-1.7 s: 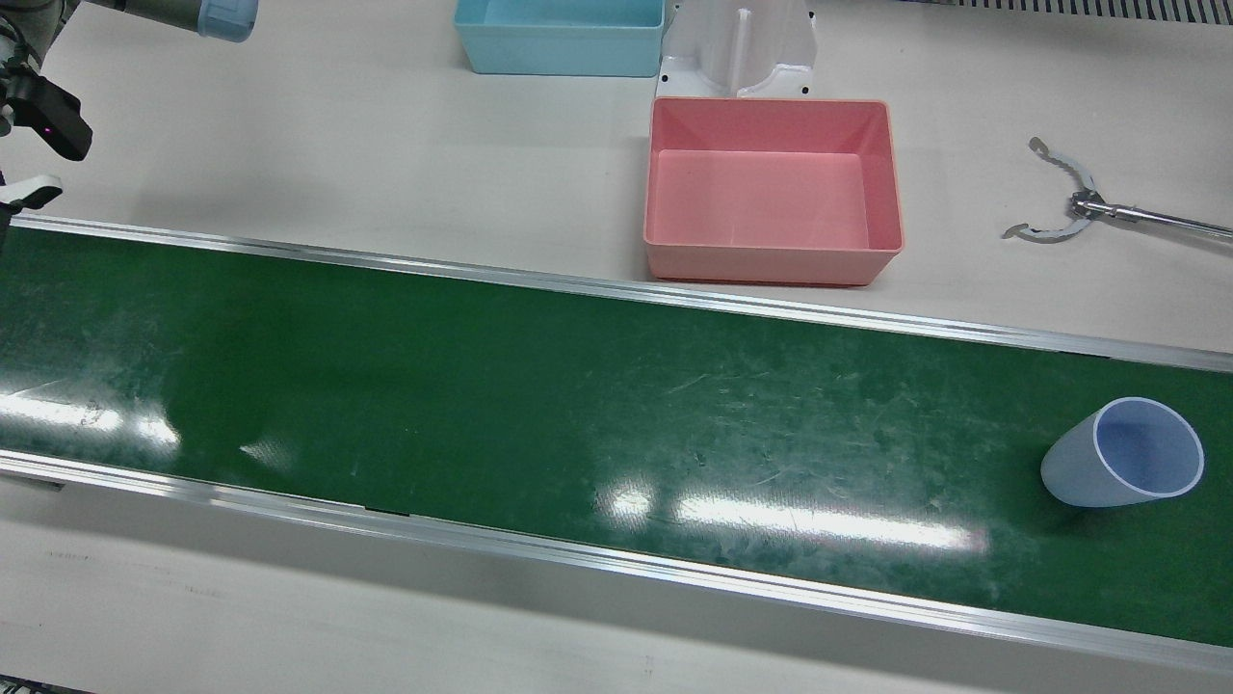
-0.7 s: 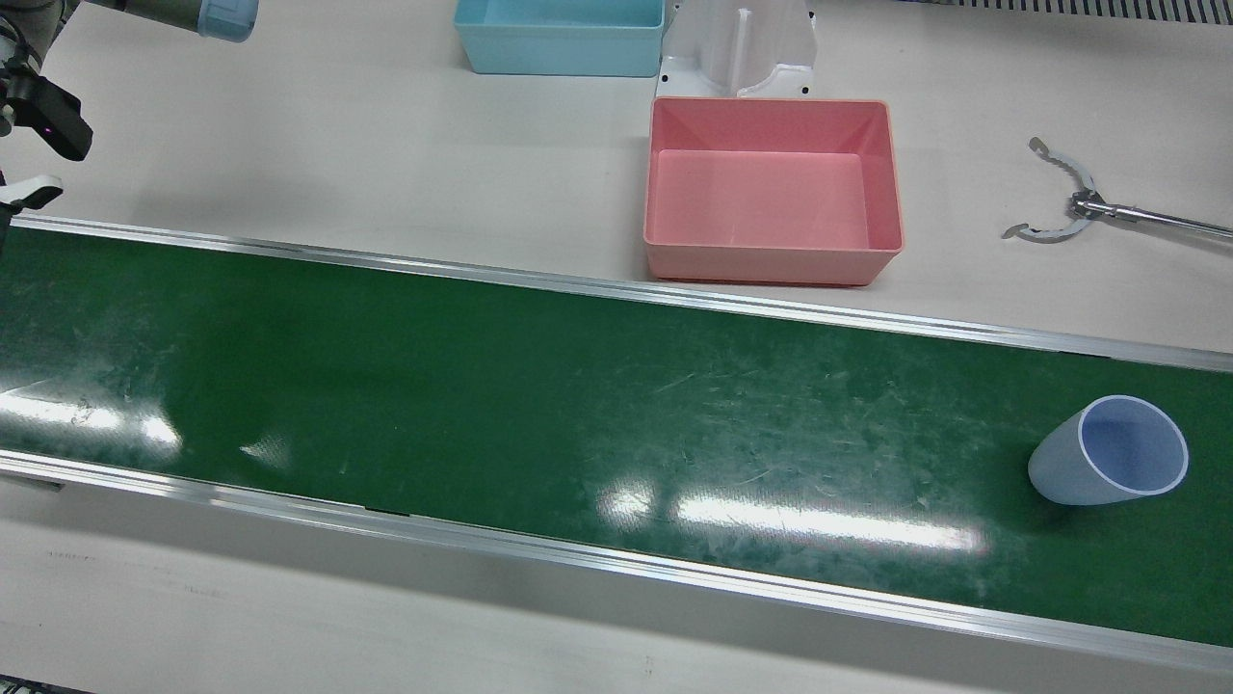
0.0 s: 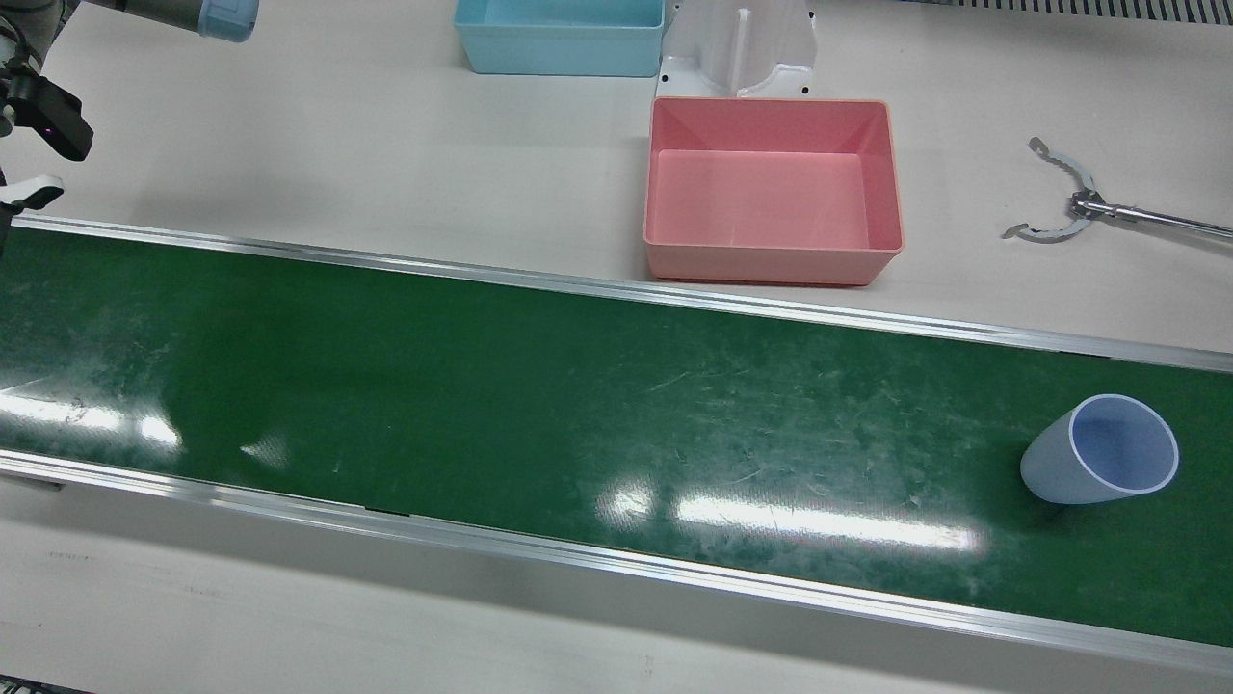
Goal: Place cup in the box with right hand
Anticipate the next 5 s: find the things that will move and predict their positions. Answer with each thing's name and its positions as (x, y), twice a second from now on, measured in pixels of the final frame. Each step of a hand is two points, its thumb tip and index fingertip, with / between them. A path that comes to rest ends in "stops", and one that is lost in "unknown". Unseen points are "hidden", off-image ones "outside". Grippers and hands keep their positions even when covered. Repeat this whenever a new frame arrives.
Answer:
light blue plastic cup: (1102, 449) (1095, 449) (1089, 448) (1082, 447) (1075, 446) (1068, 445) (1061, 444) (1054, 443) (1048, 442) (1041, 442) (1033, 440)

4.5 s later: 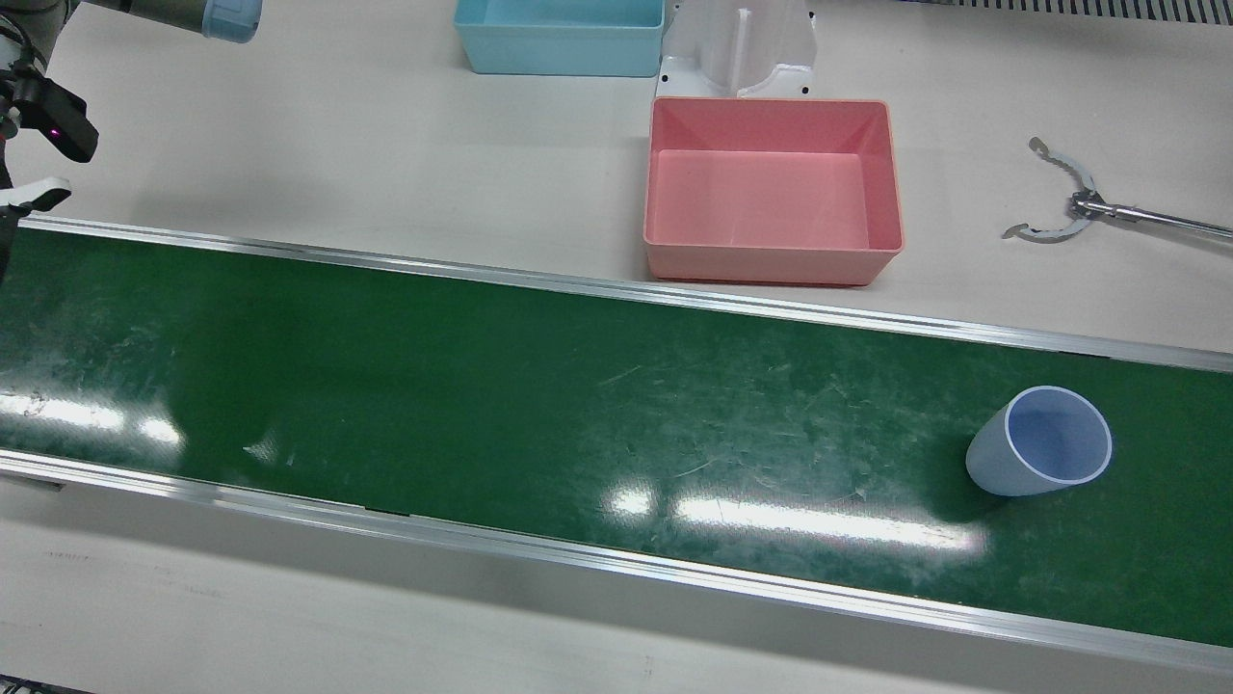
light blue plastic cup: (1040, 441) (1033, 440) (1025, 439) (1017, 438) (1012, 436) (1005, 435) (998, 434) (991, 434) (984, 433) (978, 432) (971, 430)

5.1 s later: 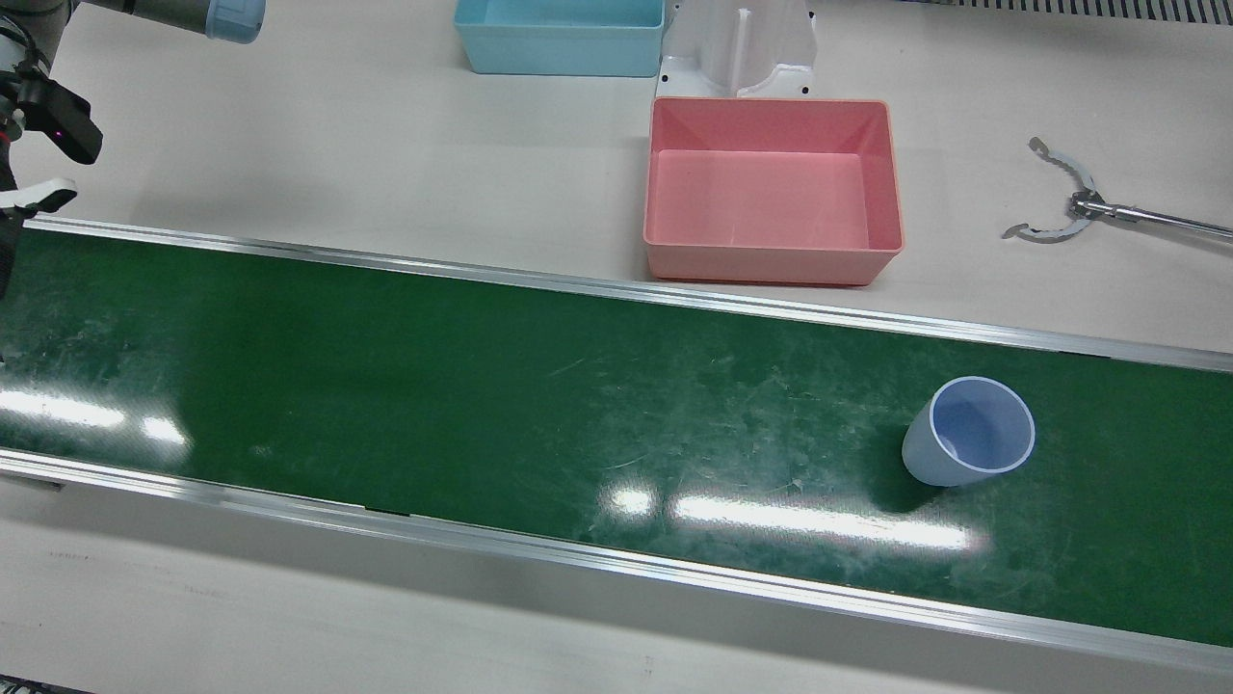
light blue plastic cup: (969, 430) (963, 429) (957, 428) (952, 428) (946, 427) (940, 426) (935, 425) (931, 424) (926, 424) (920, 424) (914, 423)
white and black robot hand: (75, 189)/(0, 359) (74, 190)/(0, 359) (73, 191)/(0, 359) (68, 190)/(0, 355) (60, 188)/(0, 350) (53, 186)/(0, 345) (50, 176)/(0, 336) (54, 167)/(1, 331) (68, 174)/(6, 344) (83, 180)/(11, 357) (84, 177)/(9, 356)

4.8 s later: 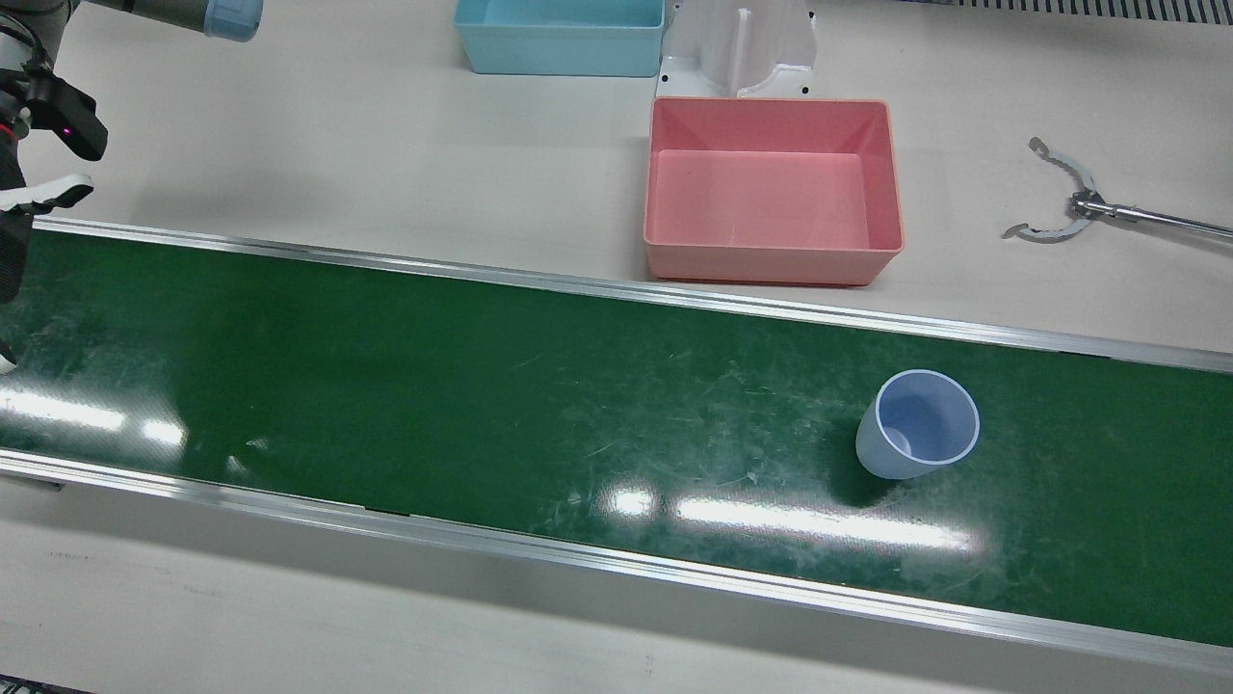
light blue plastic cup: (917, 424) (912, 423) (905, 421) (898, 420) (892, 419) (886, 419) (880, 418) (873, 416) (866, 415) (859, 414) (852, 414)
white and black robot hand: (91, 183)/(13, 364) (77, 171)/(4, 346) outside outside outside outside (75, 102)/(27, 258) (138, 122)/(83, 294) (173, 138)/(114, 313) (189, 187)/(123, 355) (208, 239)/(136, 400)

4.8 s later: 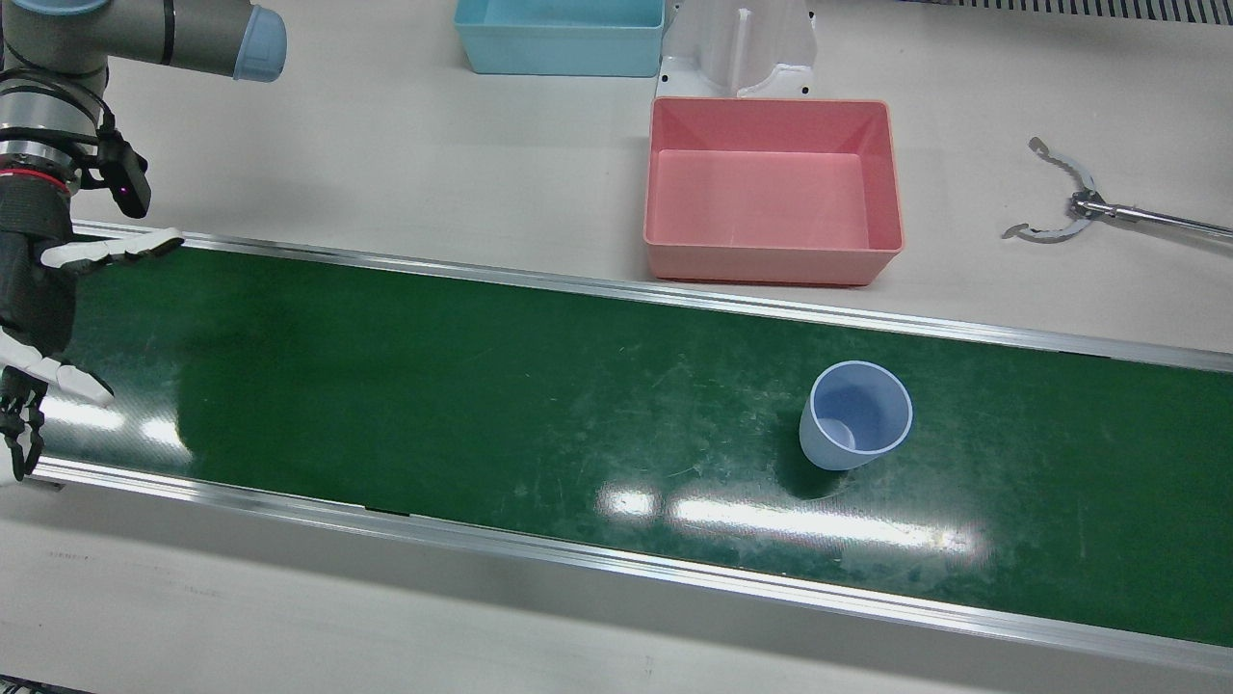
light blue plastic cup: (855, 414) (849, 414) (842, 413) (836, 412) (830, 411) (824, 410) (817, 409) (810, 408) (804, 407) (797, 406) (791, 405)
white and black robot hand: (181, 237)/(110, 397) (239, 241)/(166, 404) (297, 245)/(222, 410) (300, 245)/(227, 406) (297, 245)/(227, 401) (294, 245)/(224, 398) (290, 245)/(198, 408) (290, 240)/(201, 406) (292, 232)/(215, 399) (291, 234)/(213, 398) (287, 240)/(202, 400)

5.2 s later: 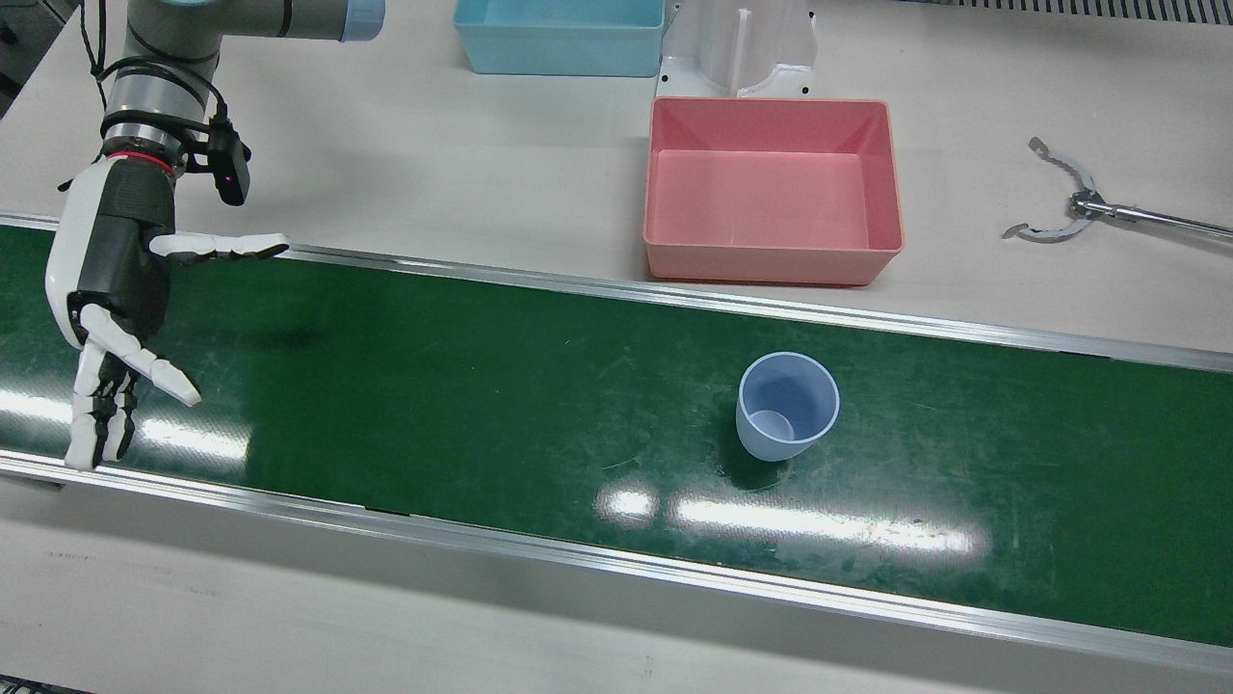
light blue plastic cup: (788, 405) (781, 403) (774, 403) (767, 402) (760, 401) (753, 401) (745, 400) (738, 399) (731, 398) (724, 398) (717, 397)
white and black robot hand: (285, 243)/(197, 401) (263, 244)/(159, 404) (255, 240)/(151, 402) (257, 233)/(163, 397) (259, 225)/(174, 392) (256, 222)/(165, 397) (250, 222)/(142, 411) (244, 222)/(119, 425) (254, 219)/(141, 421) (268, 216)/(176, 413) (274, 215)/(193, 404)

